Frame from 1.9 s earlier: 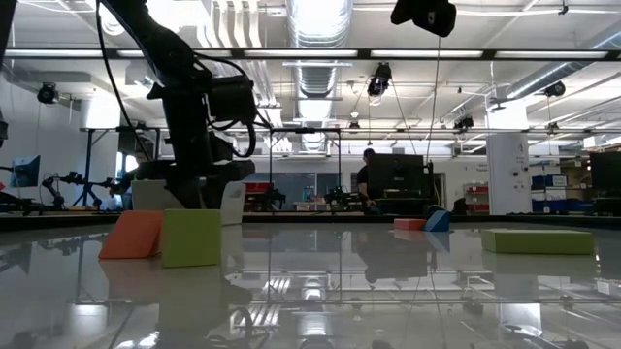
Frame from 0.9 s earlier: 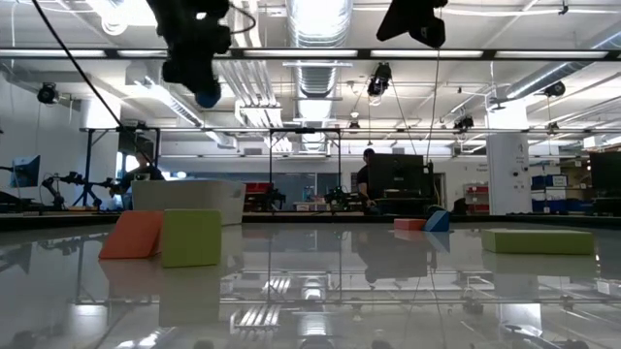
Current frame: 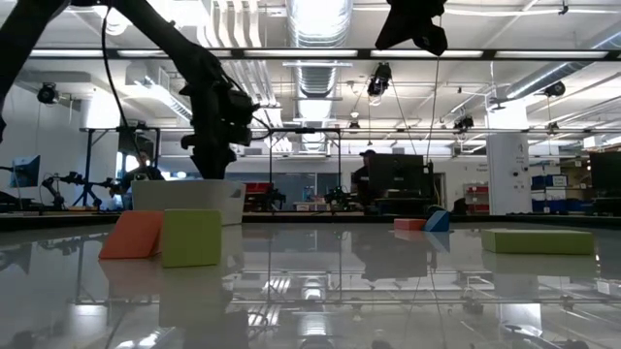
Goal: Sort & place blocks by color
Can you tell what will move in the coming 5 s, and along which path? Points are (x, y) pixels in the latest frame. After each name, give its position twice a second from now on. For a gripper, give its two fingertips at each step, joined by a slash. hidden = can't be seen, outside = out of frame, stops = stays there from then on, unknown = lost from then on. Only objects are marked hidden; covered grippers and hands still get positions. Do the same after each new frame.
red rectangular block: (410, 224) (410, 224) (410, 224) (410, 224) (410, 224) (410, 224) (411, 224) (412, 184) (413, 66) hidden hidden
robot's left gripper: (217, 188)/(213, 187) (221, 192)/(216, 192) (230, 144)/(232, 142) (250, 55)/(256, 45) (253, 33)/(259, 23) (259, 45)/(265, 35) (259, 45)/(265, 35) (262, 40)/(267, 30) (265, 31)/(271, 21) stops
robot's right gripper: (377, 51)/(377, 51) (377, 51)/(377, 52) (370, 90)/(371, 90) (390, 181)/(390, 182) (398, 202)/(410, 203) (398, 221)/(420, 223) (400, 226)/(412, 228) (390, 199)/(402, 201) (390, 77)/(403, 85) outside outside

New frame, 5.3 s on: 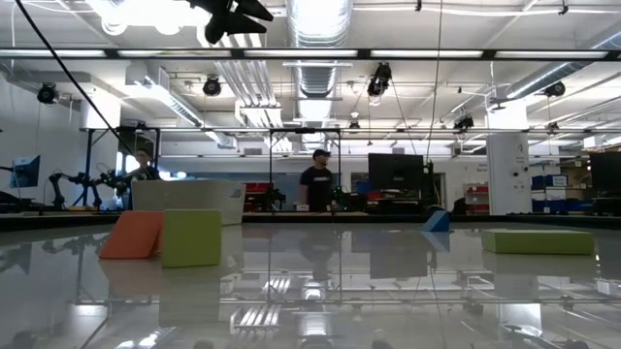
robot's left gripper: (266, 29)/(272, 19) (266, 30)/(271, 20) (266, 30)/(271, 20) (267, 34)/(272, 24) (273, 30)/(279, 19) (318, 61)/(324, 49) (363, 103)/(370, 91) (392, 143)/(401, 136) (413, 182)/(428, 175) (418, 202)/(436, 198) (424, 202)/(440, 200)
robot's right gripper: outside outside outside outside outside outside outside outside/(501, 0) outside/(490, 9) outside/(490, 11) (471, 6)/(486, 19)

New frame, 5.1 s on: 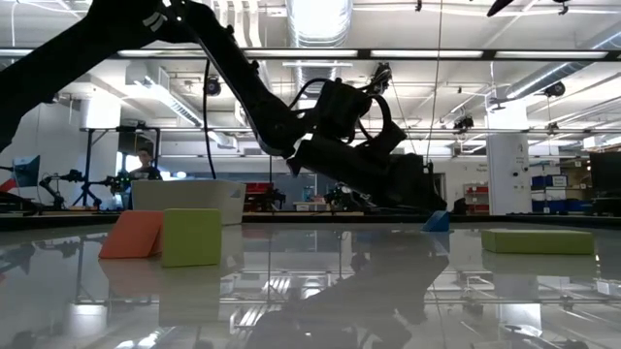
blue triangular block: (438, 222) (438, 221) (438, 221) (436, 209) (385, 144) (269, 146) hidden hidden hidden hidden hidden
robot's left gripper: (424, 202)/(441, 200) (427, 213)/(443, 212) (428, 222)/(438, 222) (429, 210)/(437, 210) (387, 137)/(393, 134) (264, 142)/(269, 141) (175, 168)/(181, 168) (158, 182)/(164, 182) (155, 186)/(161, 187) (154, 180)/(164, 181) (186, 99)/(198, 92)
robot's right gripper: (472, 8)/(487, 21) (472, 9)/(487, 21) (472, 9)/(487, 21) (472, 9)/(487, 22) (473, 12)/(487, 24) (472, 13)/(485, 25) (472, 13)/(484, 25) (472, 13)/(484, 25) (472, 13)/(484, 25) (473, 13)/(485, 25) (466, 0)/(474, 17)

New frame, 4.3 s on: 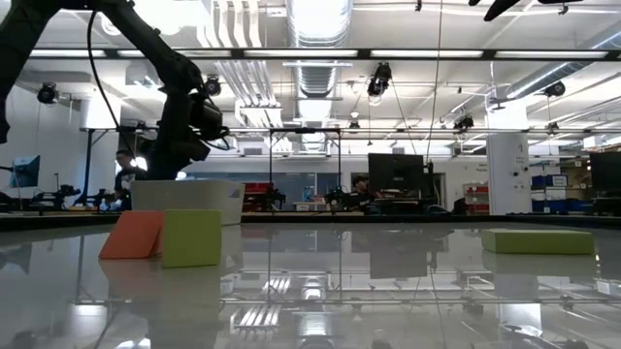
long flat green block: (538, 241) (538, 241) (538, 241) (538, 241) (538, 241) (538, 241) (520, 216) (475, 153) hidden hidden hidden
robot's left gripper: (153, 186)/(162, 188) (168, 139)/(178, 138) (208, 18)/outside outside outside outside outside outside outside outside outside
robot's right gripper: (472, 13)/(484, 26) (469, 9)/(479, 22) outside/(464, 8) (475, 20)/(464, 44) (555, 156)/(512, 167) (574, 245)/(538, 240) (560, 263)/(541, 259) (507, 168)/(497, 177) outside outside outside

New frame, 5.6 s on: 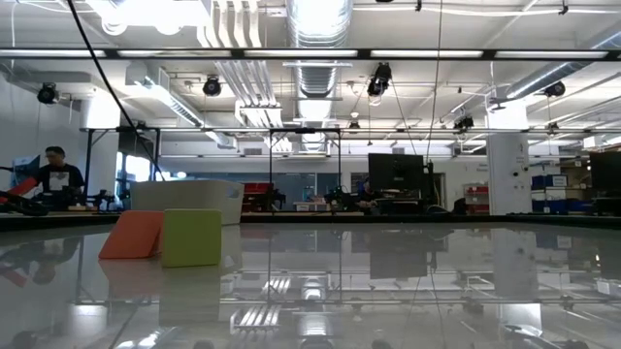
robot's left gripper: outside outside outside outside outside outside outside outside (81, 45)/(126, 0) (113, 185)/(156, 169) (128, 216)/(169, 209)

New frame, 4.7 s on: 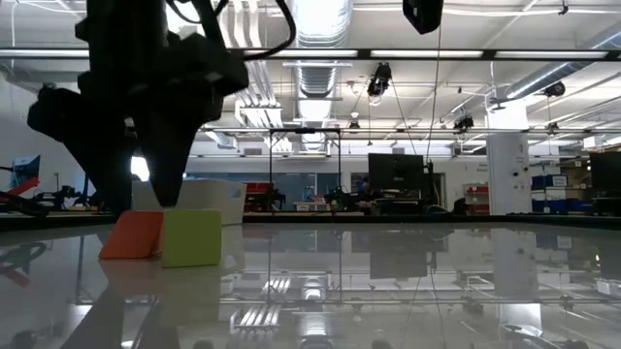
red triangular block: (135, 236) (134, 236) (130, 236) (126, 236) (174, 165) hidden hidden hidden hidden hidden (555, 6)
robot's left gripper: (121, 206)/(163, 196) (128, 216)/(169, 209) (116, 228)/(159, 224) (112, 230)/(141, 227) (134, 203)/(152, 198) outside outside outside outside outside outside

